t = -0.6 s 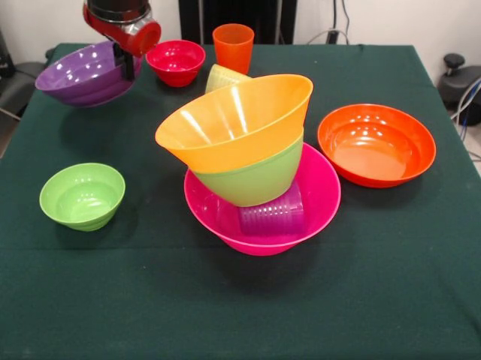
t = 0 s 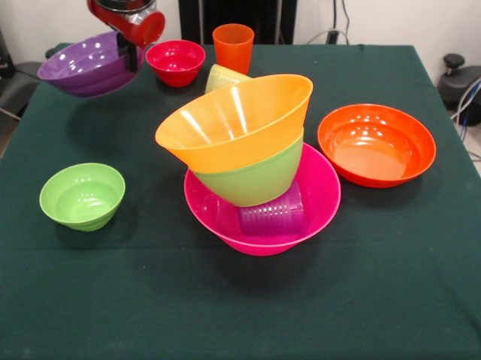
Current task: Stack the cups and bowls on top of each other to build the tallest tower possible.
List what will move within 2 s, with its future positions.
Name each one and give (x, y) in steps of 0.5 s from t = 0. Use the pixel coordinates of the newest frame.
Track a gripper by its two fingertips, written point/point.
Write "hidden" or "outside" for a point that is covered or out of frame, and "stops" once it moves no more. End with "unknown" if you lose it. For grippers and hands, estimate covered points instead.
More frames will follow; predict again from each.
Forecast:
purple bowl: (92, 64) (126, 71) (142, 73) (129, 56) (129, 31)
robot gripper: (123, 56)/(133, 72) (159, 65)/(168, 79) (174, 67)/(184, 83) (161, 49)/(171, 65) (158, 22)/(168, 40)

